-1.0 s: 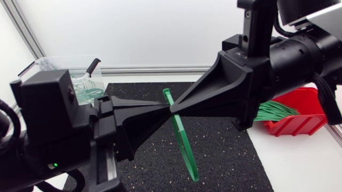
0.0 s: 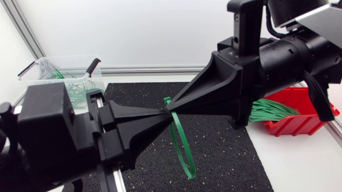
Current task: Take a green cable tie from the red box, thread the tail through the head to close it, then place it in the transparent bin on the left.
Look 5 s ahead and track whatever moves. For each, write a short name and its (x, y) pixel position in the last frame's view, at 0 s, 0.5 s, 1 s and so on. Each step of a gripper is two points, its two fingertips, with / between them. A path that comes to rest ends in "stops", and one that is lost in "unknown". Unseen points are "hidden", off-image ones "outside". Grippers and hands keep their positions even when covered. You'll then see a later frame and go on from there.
green cable tie: (181, 139) (169, 130) (162, 133) (163, 134) (164, 134) (164, 135) (163, 136) (161, 139) (158, 140) (155, 142) (131, 119)
robot's left gripper: (177, 117)/(177, 117) (161, 107)/(162, 107) (159, 119)/(159, 119) (162, 123)/(162, 123) (162, 119)/(162, 119) (162, 121)/(162, 121) (161, 122)/(161, 122) (159, 122)/(159, 122) (165, 129)/(165, 129) (166, 138)/(166, 139) (124, 109)/(125, 109)
robot's right gripper: (165, 109)/(166, 110) (166, 93)/(171, 107) (166, 78)/(170, 96) (151, 93)/(155, 107) (150, 99)/(154, 110) (147, 107)/(150, 113) (148, 107)/(150, 112) (149, 107)/(150, 109) (147, 107)/(147, 107) (146, 108)/(146, 108) (153, 119)/(166, 122)

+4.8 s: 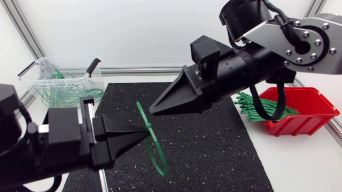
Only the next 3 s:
green cable tie: (153, 142) (97, 83) (54, 38) (58, 58) (63, 77) (65, 85) (65, 85)
robot's left gripper: (151, 132)/(151, 133) (92, 77)/(92, 77) (46, 33)/(46, 33) (53, 64)/(70, 65) (44, 68)/(72, 70) (44, 91)/(73, 93) (40, 105)/(71, 107)
robot's right gripper: (147, 111)/(150, 114) (168, 110)/(185, 110) (186, 103)/(205, 98) (200, 113)/(219, 105) (238, 105)/(261, 99) (258, 109)/(286, 102) (262, 114)/(293, 110)

